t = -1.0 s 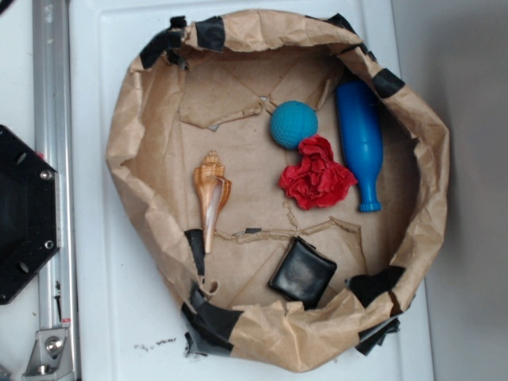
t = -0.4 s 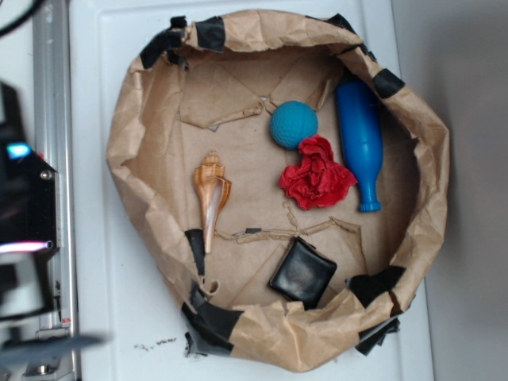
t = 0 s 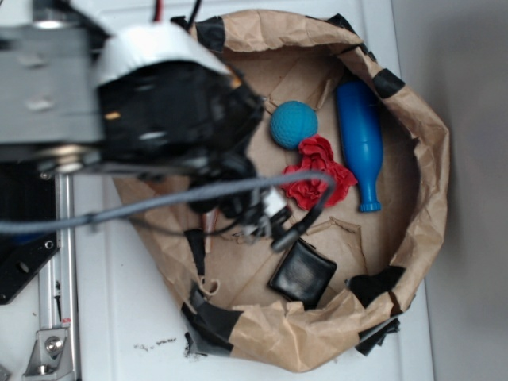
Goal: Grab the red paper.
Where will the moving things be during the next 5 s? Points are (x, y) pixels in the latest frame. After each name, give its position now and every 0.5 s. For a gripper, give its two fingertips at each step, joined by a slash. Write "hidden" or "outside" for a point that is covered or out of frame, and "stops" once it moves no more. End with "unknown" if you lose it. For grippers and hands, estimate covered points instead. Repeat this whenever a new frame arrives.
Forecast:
crumpled red paper: (317, 175) (317, 175) (319, 175) (324, 175) (329, 175) (335, 178) (348, 193) (334, 196) (331, 199) stops
teal dimpled ball: (294, 125) (294, 125) (294, 125) hidden hidden hidden (325, 144) hidden (314, 148) stops
robot's right gripper: (195, 104)/(253, 177) (216, 95)/(277, 159) (233, 98)/(294, 157) (277, 111)/(329, 163) (303, 116)/(354, 165) (313, 137)/(362, 188) (337, 151)/(366, 184) (324, 150)/(350, 183) (325, 82)/(339, 104) (296, 102)/(323, 132) (251, 155)/(306, 201)

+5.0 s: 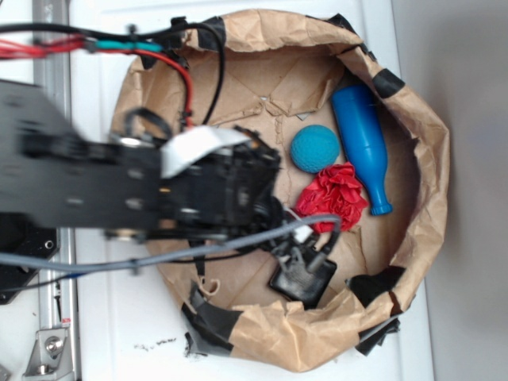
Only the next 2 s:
crumpled red paper: (331, 199) hidden hidden hidden (285, 183)
teal dimpled ball: (314, 148) (324, 148) (333, 148) (325, 150) (312, 149)
blue plastic bottle: (362, 147) (370, 145) (378, 143) (373, 148) (364, 152)
robot's right gripper: (251, 155)/(306, 201) (315, 155)/(370, 205) (347, 156)/(397, 201) (336, 164)/(372, 197) (269, 127)/(297, 169)

